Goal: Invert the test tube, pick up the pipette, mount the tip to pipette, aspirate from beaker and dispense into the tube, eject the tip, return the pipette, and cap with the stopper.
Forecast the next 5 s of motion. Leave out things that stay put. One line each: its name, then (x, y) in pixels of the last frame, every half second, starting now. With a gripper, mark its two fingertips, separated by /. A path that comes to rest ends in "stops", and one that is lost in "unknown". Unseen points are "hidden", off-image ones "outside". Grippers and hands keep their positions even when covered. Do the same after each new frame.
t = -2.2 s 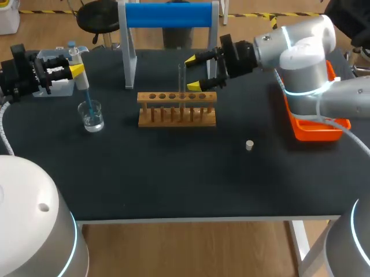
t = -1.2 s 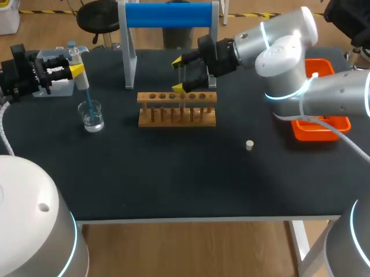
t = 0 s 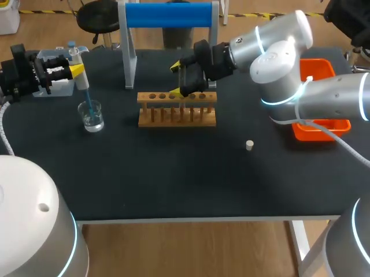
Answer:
white pipette with blue tip: (80, 74) (80, 74) (80, 74) (80, 74) (80, 74) (80, 74) (80, 74) (80, 74) (79, 69) (81, 50) (107, 32)
robot's left gripper: (81, 59)/(83, 64) (81, 59)/(83, 64) (81, 59)/(83, 64) (81, 59)/(83, 64) (81, 59)/(83, 64) (81, 59)/(83, 64) (81, 59)/(83, 64) (81, 59)/(83, 64) (81, 55)/(83, 60) (81, 32)/(84, 39) outside/(103, 5)

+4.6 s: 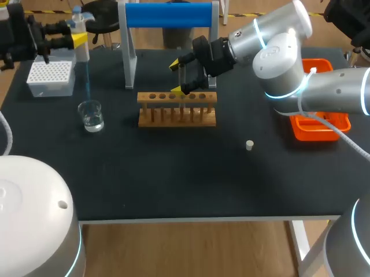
white pipette with blue tip: (82, 46) (113, 28) (144, 11) (165, 0) (170, 0) (173, 0) (175, 0) (179, 0) (179, 0) (179, 1) (180, 4)
robot's left gripper: (84, 27)/(87, 33) outside outside outside outside outside outside outside outside outside outside

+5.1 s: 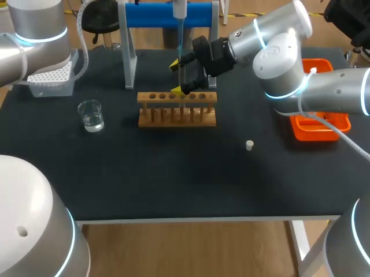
white pipette with blue tip: (180, 4) (182, 5) (182, 6) (182, 7) (183, 7) (185, 6) (185, 7) (184, 9) (183, 10) (183, 12) (183, 14)

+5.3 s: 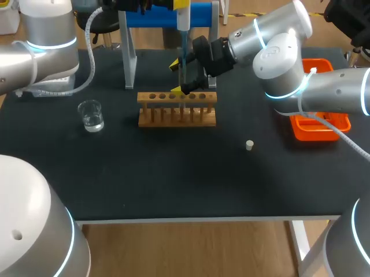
white pipette with blue tip: (183, 16) (183, 18) (183, 19) (183, 21) (183, 21) (183, 23) (183, 25) (183, 26) stops
robot's left gripper: outside outside/(189, 1) outside/(189, 4) (190, 1)/(190, 6) (190, 1)/(190, 7) (191, 4)/(191, 9) (191, 5)/(191, 11) (190, 6)/(190, 12) (190, 7)/(191, 13) stops

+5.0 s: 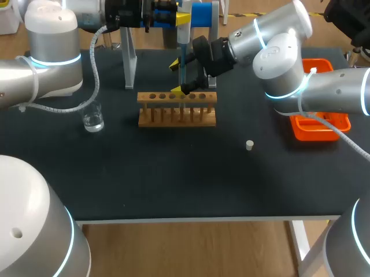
robot's right gripper: (170, 92)/(169, 71) (170, 92)/(169, 71) (170, 92)/(169, 71) (178, 90)/(176, 69) (202, 84)/(203, 63) (217, 72)/(220, 51) (231, 54)/(235, 31) (233, 29)/(236, 8) outside outside outside

